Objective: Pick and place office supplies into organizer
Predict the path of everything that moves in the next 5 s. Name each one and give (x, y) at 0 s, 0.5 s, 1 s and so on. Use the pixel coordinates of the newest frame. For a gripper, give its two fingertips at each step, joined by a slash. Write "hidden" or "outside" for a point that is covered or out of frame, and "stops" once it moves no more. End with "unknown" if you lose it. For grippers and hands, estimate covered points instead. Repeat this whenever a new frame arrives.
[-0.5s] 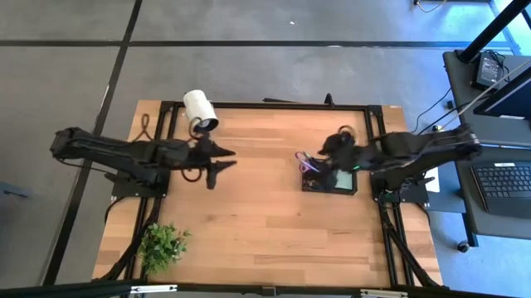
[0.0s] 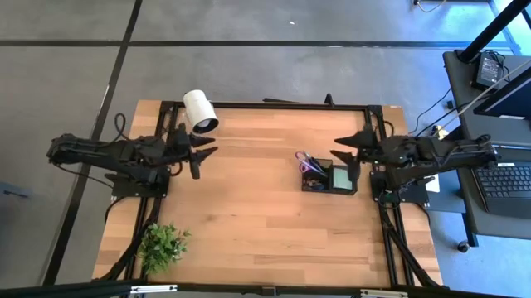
robot's left gripper: (217, 140)/(219, 148) (201, 134)/(203, 141) (203, 143)/(205, 148) stops
robot's right gripper: (329, 152)/(333, 141) (354, 147)/(357, 138) (356, 148)/(358, 138) (343, 154)/(346, 145) (337, 157)/(340, 148) (334, 164)/(336, 154) stops

